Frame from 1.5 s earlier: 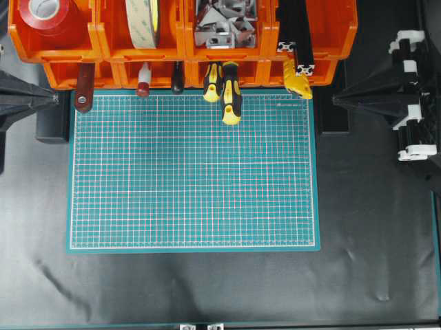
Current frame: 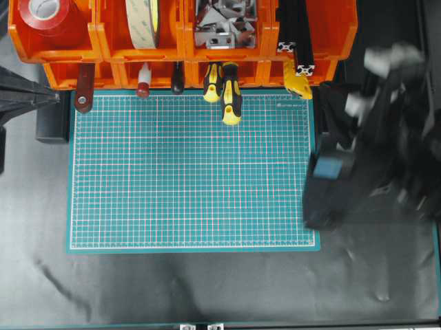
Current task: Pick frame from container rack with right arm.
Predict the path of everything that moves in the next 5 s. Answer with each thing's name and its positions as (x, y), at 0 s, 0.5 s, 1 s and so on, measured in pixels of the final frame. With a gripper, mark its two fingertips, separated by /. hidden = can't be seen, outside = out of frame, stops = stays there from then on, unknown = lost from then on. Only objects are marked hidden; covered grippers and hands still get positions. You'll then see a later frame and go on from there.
black aluminium extrusion frame: (301, 29) (301, 29) (301, 29) (301, 29) (301, 29) (300, 28) (317, 34) (304, 112) (244, 207) (210, 195) (207, 190)
robot's left gripper: (50, 84)/(50, 90) (48, 84)/(48, 90) (48, 84)/(48, 90) (48, 84)/(47, 90) (48, 84)/(47, 90) (43, 82)/(43, 89) (42, 82)/(41, 88) (35, 79)/(34, 86) (23, 74)/(22, 80) stops
robot's right gripper: (319, 95)/(320, 87) (328, 96)/(330, 89) (315, 104)/(328, 62) (301, 82)/(309, 42) (296, 75)/(304, 35) (296, 65)/(299, 49) (314, 71)/(319, 57) (306, 165)/(315, 155) (264, 252)/(262, 244) (229, 224)/(221, 215) (204, 198)/(194, 188)

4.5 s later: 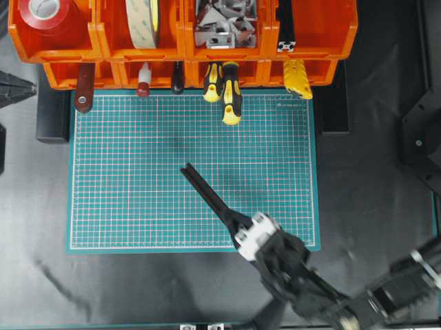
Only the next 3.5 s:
black aluminium extrusion frame: (210, 195) (207, 191) (203, 186) (200, 182) (204, 185) stops
robot's right gripper: (231, 226)/(223, 218) (203, 198)/(194, 188) (210, 201)/(201, 191) (217, 210)/(200, 191) (232, 224)/(210, 193) (232, 228)/(220, 188) (242, 213)/(245, 161) (287, 199)/(293, 147)

